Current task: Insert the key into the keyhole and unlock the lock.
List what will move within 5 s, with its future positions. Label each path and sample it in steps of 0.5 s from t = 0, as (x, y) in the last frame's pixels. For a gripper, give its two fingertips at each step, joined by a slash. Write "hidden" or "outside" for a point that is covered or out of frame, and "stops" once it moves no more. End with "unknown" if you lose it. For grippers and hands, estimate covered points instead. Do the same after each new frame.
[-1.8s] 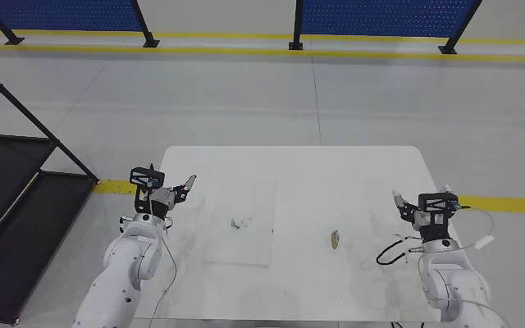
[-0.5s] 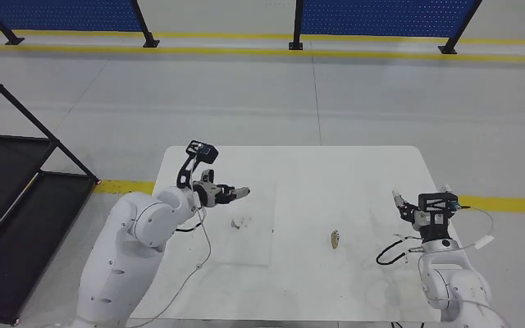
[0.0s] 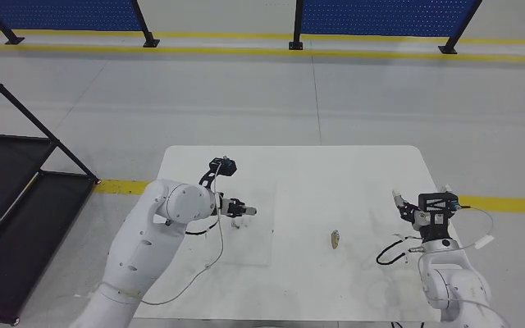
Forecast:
small silver key: (235, 224) hidden hidden hidden hidden (242, 217) (236, 214) (232, 211) stops
robot's left gripper: (219, 202)/(258, 212) (216, 218)/(255, 227) (224, 224)/(247, 229) (229, 224)/(241, 227) (236, 225)/(236, 225) (247, 212)/(247, 212) (240, 215)/(241, 215) (228, 208)/(228, 208) stops
robot's right gripper: (390, 192)/(447, 189) (390, 192)/(447, 189) (390, 192)/(447, 189) (390, 192)/(447, 189) (390, 192)/(447, 189) (390, 192)/(447, 189) (390, 192)/(447, 189) (390, 192)/(447, 189) (383, 194)/(438, 188) (334, 209)/(379, 194) (324, 227)/(371, 215)

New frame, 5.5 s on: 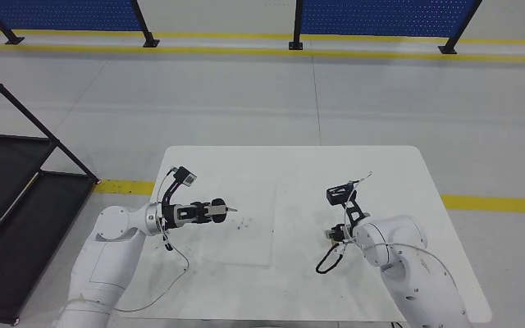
brass padlock: (335, 239) (335, 239) hidden hidden hidden (314, 225) (302, 216) (296, 218) (289, 220) (283, 221) (283, 221)
robot's right gripper: (322, 235)/(368, 223) (316, 242)/(361, 228) (313, 246)/(355, 231) (323, 245)/(343, 238) (330, 243)/(331, 242) (310, 226)/(311, 227) (296, 218)/(296, 219) (293, 217)/(293, 217) (280, 219)/(280, 219) stops

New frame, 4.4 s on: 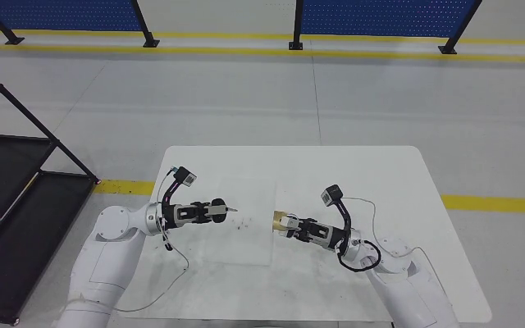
small silver key: (230, 209) (230, 209) (233, 211) (240, 214) (247, 218) (252, 221) (255, 223) (257, 221) (258, 221) stops
robot's left gripper: (228, 208)/(228, 208) (228, 208)/(228, 208) (228, 208)/(228, 208) (228, 208)/(228, 208) (245, 219)/(245, 218) (250, 221)/(250, 221) (254, 222)/(254, 222) (255, 220)/(255, 220) (257, 220)/(257, 219) stops

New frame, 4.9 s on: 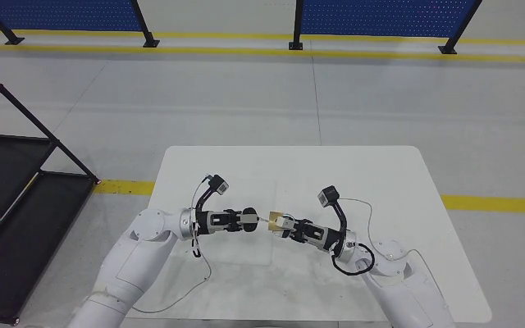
small silver key: (262, 219) (262, 218) (262, 217) (262, 216) (258, 212) (251, 209) (249, 209) (253, 211) (252, 211) (244, 207) (244, 209)
robot's left gripper: (259, 218)/(259, 218) (260, 217)/(260, 217) (260, 218)/(260, 218) (260, 213)/(260, 213) (256, 208)/(256, 208) (253, 211)/(253, 211) (246, 207)/(246, 208) (255, 211)/(255, 212) (255, 208)/(255, 208) (244, 208)/(244, 208) (246, 214)/(246, 214)

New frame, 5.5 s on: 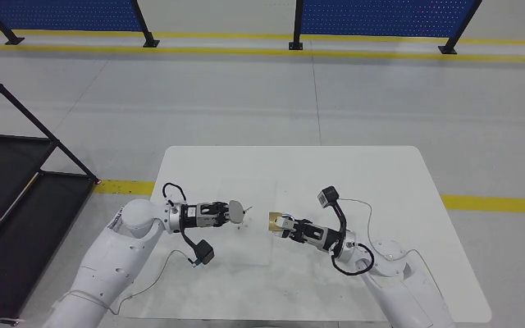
small silver key: (245, 211) (240, 227) (248, 239) (254, 240) (255, 239) (255, 238) (256, 237) (257, 236) (258, 239) stops
brass padlock: (279, 222) (279, 222) (277, 227) (275, 231) (274, 233) (273, 234) (272, 235) (272, 235) (273, 237) (274, 240) (273, 243)
robot's left gripper: (245, 213)/(245, 214) (237, 233)/(237, 233) (246, 243)/(246, 243) (251, 243)/(251, 243) (252, 240)/(252, 240) (253, 240)/(253, 240) (253, 240)/(253, 240) (254, 242)/(254, 242) (256, 245)/(256, 245) stops
robot's right gripper: (275, 223)/(275, 223) (276, 223)/(276, 223) (274, 229)/(274, 229) (273, 233)/(273, 234) (271, 231)/(271, 232) (270, 234)/(270, 234) (269, 236)/(269, 237) (267, 238)/(267, 239) (267, 239)/(267, 239) (267, 243)/(267, 243) (267, 247)/(267, 248)

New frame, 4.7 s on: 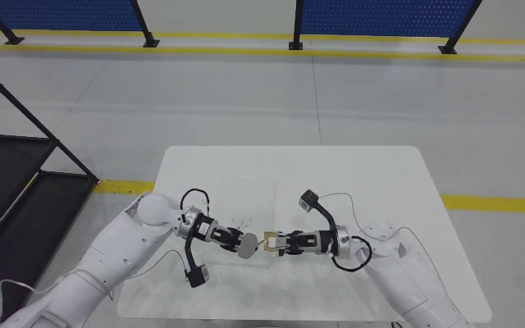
small silver key: (260, 243) (259, 241) (255, 236) (254, 231) (253, 236) (255, 255) (258, 269) (264, 267) (267, 265) (270, 262) (270, 256)
brass padlock: (274, 241) (273, 244) (276, 239) (281, 236) (283, 239) (285, 248) (288, 258) (289, 258) (286, 258) (285, 256) (285, 249)
robot's left gripper: (257, 250)/(257, 250) (256, 248)/(256, 248) (254, 243)/(254, 243) (252, 236)/(252, 236) (252, 241)/(252, 241) (253, 268)/(253, 268) (254, 276)/(253, 276) (259, 275)/(259, 275) (264, 271)/(264, 271) (266, 269)/(266, 269) (266, 261)/(266, 261)
robot's right gripper: (267, 245)/(267, 245) (267, 248)/(267, 248) (272, 243)/(272, 243) (278, 241)/(278, 241) (279, 243)/(279, 244) (283, 256)/(283, 256) (287, 266)/(287, 266) (288, 267)/(288, 267) (285, 267)/(285, 267) (283, 265)/(283, 265) (283, 255)/(283, 255)

